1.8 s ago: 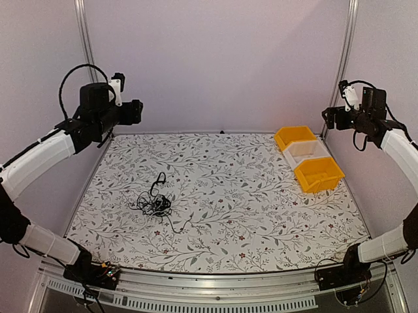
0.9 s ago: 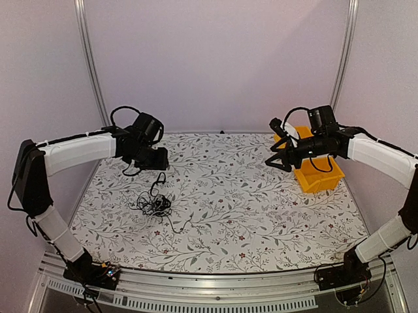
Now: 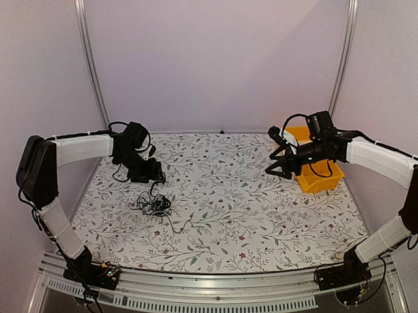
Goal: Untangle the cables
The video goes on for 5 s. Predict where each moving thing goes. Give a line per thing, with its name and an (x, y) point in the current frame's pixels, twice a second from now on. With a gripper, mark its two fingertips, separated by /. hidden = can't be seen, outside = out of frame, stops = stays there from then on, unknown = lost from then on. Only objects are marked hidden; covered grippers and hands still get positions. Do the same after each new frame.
thick flat black cable: (159, 198) (159, 198) (167, 198) (176, 199) (180, 204) (181, 205) (181, 205) (181, 205) (181, 205) (181, 195) (182, 177)
tangled black cable bundle: (152, 204) (152, 204) (153, 204) (154, 205) (160, 206) stops
robot's left gripper: (148, 182)/(163, 180) (152, 186)/(164, 186) (162, 182)/(165, 182) (190, 185)/(190, 185) (204, 194)/(205, 194) (183, 182)/(190, 182) (163, 174)/(171, 173) (159, 175)/(167, 174) (160, 176)/(167, 175) (160, 178)/(169, 178) (175, 182)/(185, 187)
robot's right gripper: (266, 171)/(270, 158) (265, 173)/(269, 160) (265, 175)/(269, 162) (264, 175)/(268, 162) (246, 175)/(249, 166) (215, 193)/(220, 185) (205, 201)/(209, 195) (207, 200)/(213, 196) (207, 202)/(213, 197) (207, 199)/(208, 199) (195, 131)/(195, 131)

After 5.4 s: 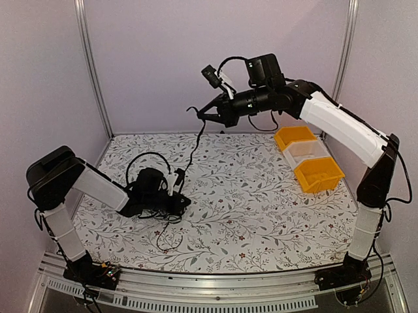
thick flat black cable: (187, 168) (209, 121) (247, 87) (303, 75) (328, 88) (299, 107) (270, 125) (287, 93) (302, 90) (310, 87) (317, 85)
robot's left gripper: (188, 202)/(190, 202) (186, 206)/(189, 207) (187, 205)/(189, 206) (182, 206)/(186, 208) (192, 176)/(202, 178) (186, 158)/(206, 158) (184, 147)/(196, 144) (184, 152)/(196, 148) (184, 154)/(195, 150) (185, 155)/(196, 150) (189, 158)/(199, 154)
robot's right gripper: (198, 116)/(198, 116) (245, 14)/(245, 14) outside outside outside (305, 13)/(306, 13) (281, 63)/(281, 63) (311, 25)/(311, 25) (323, 15)/(323, 15) (333, 14)/(334, 14) outside

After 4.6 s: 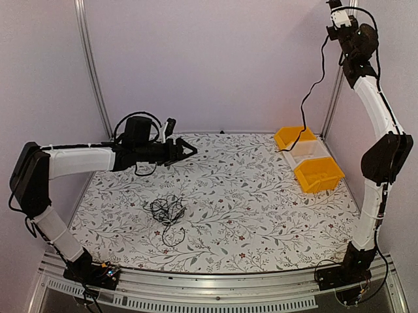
thick flat black cable: (312, 86) (319, 85) (317, 84) (307, 76) (297, 79) (295, 76) (308, 91) (304, 110) (301, 124) (296, 120) (295, 128)
robot's left gripper: (186, 156)/(197, 151) (189, 159)/(200, 154) (192, 161)/(202, 157) (192, 167)/(202, 163) (196, 171)/(206, 167) (197, 172)/(206, 168) (198, 175)/(208, 171) (198, 177)/(208, 173) (197, 180)/(207, 175) (197, 180)/(207, 176) (195, 183)/(205, 179)
robot's right gripper: (333, 10)/(333, 10) outside (332, 7)/(333, 7) (318, 6)/(318, 6) outside outside (330, 14)/(330, 14) (319, 55)/(319, 55) (308, 90)/(308, 90) (310, 74)/(311, 74) (305, 96)/(305, 96)

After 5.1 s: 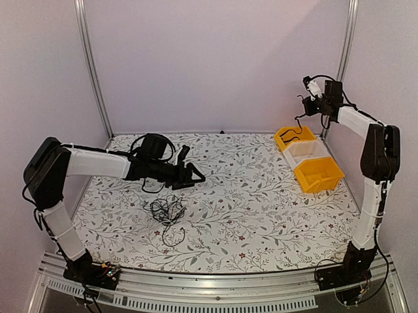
robot's left gripper: (194, 184)/(205, 180) (191, 188)/(202, 183) (192, 188)/(202, 183) (190, 191)/(201, 187) (191, 196)/(204, 193) (181, 162)/(194, 160) (158, 119)/(181, 120) (139, 125)/(163, 126) (158, 181)/(167, 182) (156, 203)/(167, 201) (151, 201)/(161, 198)
robot's right gripper: (303, 101)/(303, 101) (300, 120)/(300, 120) (303, 118)/(304, 118) (298, 130)/(298, 130) (297, 136)/(299, 136) (296, 127)/(309, 128) (297, 116)/(315, 115) (284, 128)/(299, 121) (270, 139)/(275, 129) (213, 193)/(214, 187) (189, 197)/(192, 194)

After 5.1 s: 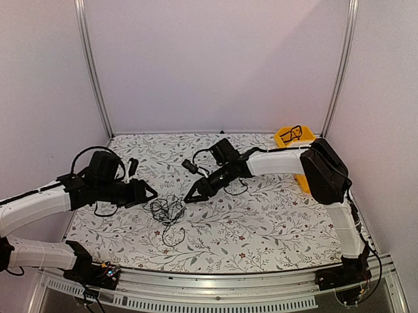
thin black cable: (169, 220) (169, 220) (170, 220) (173, 215) (174, 203) (184, 174) (210, 84) (253, 74) (269, 90) (286, 102) (299, 114)
tangled black cable bundle: (167, 210) (165, 210) (165, 210) (166, 209) (168, 209) (174, 210) stops
robot's left gripper: (147, 198)/(157, 195) (140, 200)/(150, 196) (139, 203)/(149, 199) (143, 204)/(153, 200) (158, 205)/(169, 203) (180, 203)/(187, 202) (180, 204)/(187, 204) (177, 207)/(187, 208) (180, 195)/(191, 197) (177, 193)/(190, 195) (176, 193)/(188, 195)
robot's right gripper: (185, 202)/(189, 199) (178, 206)/(182, 205) (177, 202)/(181, 201) (178, 198)/(178, 198) (177, 181)/(178, 181) (188, 152)/(188, 152) (238, 29)/(238, 29) (257, 40)/(257, 40) (279, 68)/(279, 68) (305, 77)/(305, 77) (306, 99)/(306, 99)

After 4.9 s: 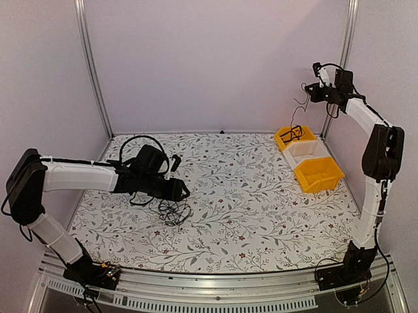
thin black cable: (298, 111) (300, 124) (299, 134) (294, 134) stops
robot's left gripper: (177, 193)/(189, 195) (174, 198)/(187, 200) (173, 199)/(185, 200) (172, 203)/(186, 204) (175, 204)/(188, 205) (179, 204)/(192, 207) (178, 205)/(191, 208) (178, 204)/(191, 207) (178, 206)/(191, 208) (178, 205)/(191, 207) (169, 176)/(182, 176)
robot's right gripper: (306, 88)/(306, 88) (308, 116)/(308, 116) (303, 124)/(303, 124) (295, 128)/(295, 128) (294, 132)/(299, 132) (295, 109)/(303, 107) (287, 134)/(293, 129) (290, 137)/(296, 133) (295, 133)/(295, 133) (302, 136)/(302, 136) (302, 137)/(305, 135)

